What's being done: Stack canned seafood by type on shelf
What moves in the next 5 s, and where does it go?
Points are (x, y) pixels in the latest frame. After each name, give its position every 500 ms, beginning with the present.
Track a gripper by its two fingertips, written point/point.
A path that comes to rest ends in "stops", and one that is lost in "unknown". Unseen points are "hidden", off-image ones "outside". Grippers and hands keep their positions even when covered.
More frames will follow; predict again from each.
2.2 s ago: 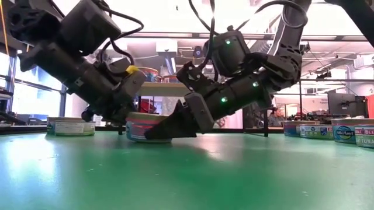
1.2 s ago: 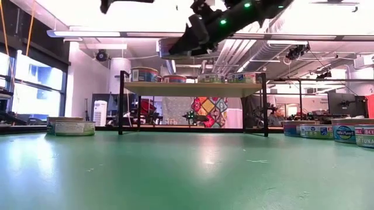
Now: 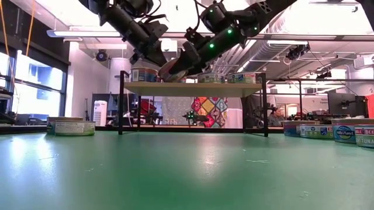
green and white tuna can: (75, 128) (75, 128) (75, 128) (75, 128) (75, 128) (79, 128) (116, 132) (144, 135) (152, 135) (155, 134) (157, 134)
robot's left gripper: (167, 70)/(167, 70) (166, 71)/(166, 71) (176, 50)/(176, 50) (147, 38)/(147, 38) (76, 91)/(76, 91) (77, 121)/(77, 121) (112, 112)/(112, 112) (130, 64)/(130, 64) (113, 145)/(113, 145) (145, 143)/(145, 143) (104, 155)/(104, 155)
robot's right gripper: (169, 70)/(179, 74) (174, 78)/(182, 80) (177, 70)/(185, 73) (191, 44)/(193, 49) (255, 66)/(242, 80) (248, 75)/(242, 83) (247, 76)/(242, 84) (244, 101)/(238, 107) (170, 136)/(171, 130) (167, 140)/(172, 134) (218, 128)/(216, 127)

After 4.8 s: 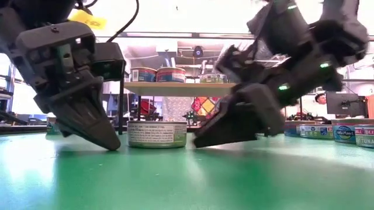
green and white tuna can: (157, 134) (156, 134) (155, 134) (169, 122) (191, 102) (214, 82) (221, 122) (221, 131) (220, 131) (222, 133) (228, 136)
robot's left gripper: (102, 159)/(102, 159) (103, 157)/(103, 157) (111, 150)/(111, 150) (142, 134)/(142, 134) (106, 142)/(106, 142) (150, 93)/(150, 93) (181, 36)/(181, 36) (178, 75)/(178, 75) (170, 75)/(170, 75) (166, 80)/(166, 80) (176, 102)/(176, 102)
robot's right gripper: (194, 144)/(195, 137) (211, 135)/(207, 136) (172, 148)/(172, 143) (165, 141)/(170, 136) (182, 140)/(188, 136) (220, 41)/(222, 46) (235, 30)/(232, 37) (231, 106)/(234, 106) (217, 123)/(218, 123) (214, 122)/(214, 122) (242, 113)/(241, 115)

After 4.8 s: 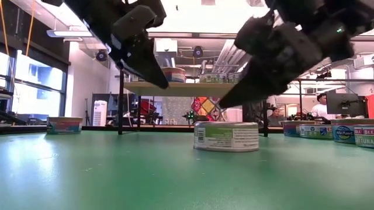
green and white tuna can: (226, 136) (232, 136) (232, 136) (232, 135) (223, 133) (204, 135) (200, 135) (207, 136) (215, 136) (217, 124) (198, 95)
robot's left gripper: (167, 86)/(167, 86) (186, 116)/(186, 116) (205, 112)/(205, 112) (211, 131)/(211, 131) (212, 133)/(212, 133) (188, 99)/(188, 99) (164, 134)/(164, 134) (178, 140)/(178, 140) (175, 138)/(175, 138) (191, 136)/(191, 136) (198, 131)/(198, 131)
robot's right gripper: (219, 105)/(219, 105) (275, 122)/(260, 127) (276, 93)/(260, 102) (265, 142)/(258, 140) (253, 125)/(250, 125) (228, 93)/(227, 95) (247, 128)/(246, 128) (245, 133)/(245, 134) (247, 144)/(245, 145) (244, 118)/(242, 121) (207, 75)/(208, 81)

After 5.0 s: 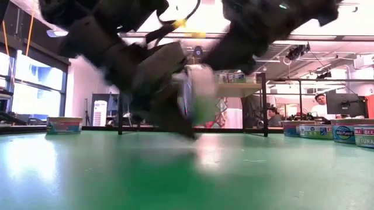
green and white tuna can: (198, 95) (216, 124) (216, 134) (215, 134) (212, 135) (214, 118) (231, 76) (238, 55) (239, 59) hidden hidden
robot's left gripper: (198, 131)/(198, 131) (200, 126)/(200, 126) (166, 140)/(166, 140) (182, 132)/(182, 132) (194, 132)/(194, 132) (173, 126)/(173, 126) (152, 107)/(152, 107) (191, 35)/(191, 35) (210, 45)/(210, 45) (216, 52)/(216, 52) (217, 51)/(217, 51)
robot's right gripper: (207, 75)/(208, 81) (209, 82)/(209, 87) (248, 103)/(246, 103) (260, 125)/(253, 125) (225, 139)/(220, 135) (218, 142)/(217, 138) (235, 89)/(234, 92) (233, 32)/(240, 37) (231, 73)/(237, 77) (231, 77)/(238, 81) (232, 76)/(240, 80)

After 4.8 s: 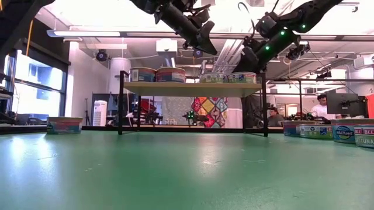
robot's left gripper: (216, 52)/(216, 52) (228, 56)/(228, 56) (229, 64)/(229, 64) (229, 69)/(229, 69) (226, 73)/(226, 73) (226, 73)/(226, 73) (226, 74)/(226, 74) (227, 74)/(227, 74) (235, 65)/(235, 65) (234, 43)/(234, 43) (255, 39)/(255, 39)
robot's right gripper: (231, 75)/(239, 79) (233, 76)/(240, 80) (231, 77)/(238, 82) (231, 80)/(238, 84) (231, 80)/(238, 85) (231, 81)/(238, 85) (232, 81)/(239, 84) (235, 74)/(241, 79) (244, 59)/(251, 64) (265, 46)/(270, 54) (303, 57)/(296, 69)

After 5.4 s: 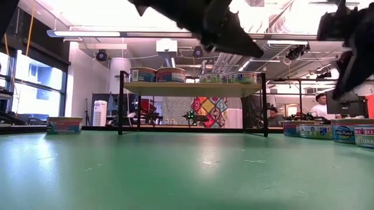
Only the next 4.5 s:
green Bumble Bee tuna can: (373, 136) (373, 136) (372, 135) (371, 132) (369, 133) (366, 135) (365, 136) (334, 136) (320, 136) (319, 136)
blue Wild Planet can: (353, 131) (353, 131) (351, 131) (345, 131) (345, 131) (345, 131) (345, 131) (348, 131) stops
robot's left gripper: (260, 52)/(260, 52) (224, 57)/(224, 57) (221, 60)/(221, 60) (222, 59)/(222, 59) (221, 62)/(221, 62) (221, 62)/(221, 62) (221, 62)/(221, 62) (221, 63)/(221, 63) (221, 61)/(221, 61) (219, 33)/(219, 33)
robot's right gripper: (343, 91)/(334, 99) outside/(361, 125) (371, 135)/(358, 132) (340, 129)/(338, 129) (344, 111)/(343, 111) (347, 111)/(346, 111) (373, 118)/(372, 117) (342, 125)/(342, 126) (322, 73)/(321, 74) (371, 79)/(360, 84)

